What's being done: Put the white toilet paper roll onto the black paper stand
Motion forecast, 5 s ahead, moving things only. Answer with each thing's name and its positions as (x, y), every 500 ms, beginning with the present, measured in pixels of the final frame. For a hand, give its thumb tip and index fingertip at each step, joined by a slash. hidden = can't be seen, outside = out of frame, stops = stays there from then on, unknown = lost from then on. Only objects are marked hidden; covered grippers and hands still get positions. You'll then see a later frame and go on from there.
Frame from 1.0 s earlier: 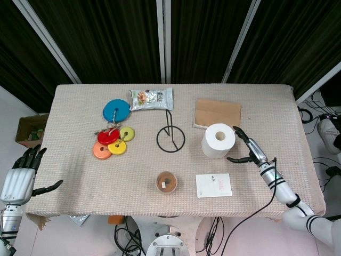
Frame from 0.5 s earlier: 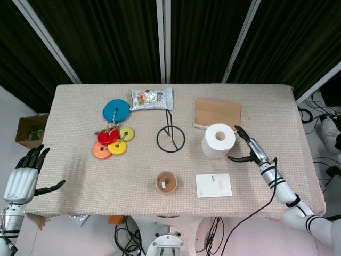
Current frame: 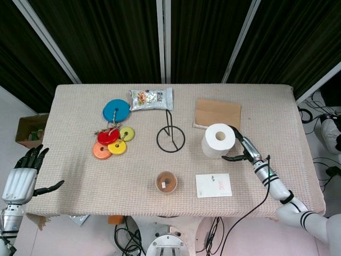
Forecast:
white toilet paper roll: (218, 141) (218, 142) (221, 137) (218, 114) (193, 92) (175, 99) (170, 105) (169, 111) (171, 118) (171, 127) (173, 132)
left robot hand: (64, 181)/(48, 148) (64, 181)/(48, 148) (64, 181)/(48, 148) (64, 181)/(50, 148) (62, 181)/(47, 149) (59, 180)/(43, 149) (56, 180)/(41, 148) stops
right robot hand: (222, 156)/(228, 125) (221, 153)/(227, 126) (222, 148)/(230, 121) (221, 130)/(231, 97) (196, 110)/(208, 72) (178, 115)/(186, 77) (172, 119)/(180, 83) (171, 124)/(178, 90) (173, 129)/(178, 97) (181, 136)/(184, 100) (193, 140)/(195, 100)

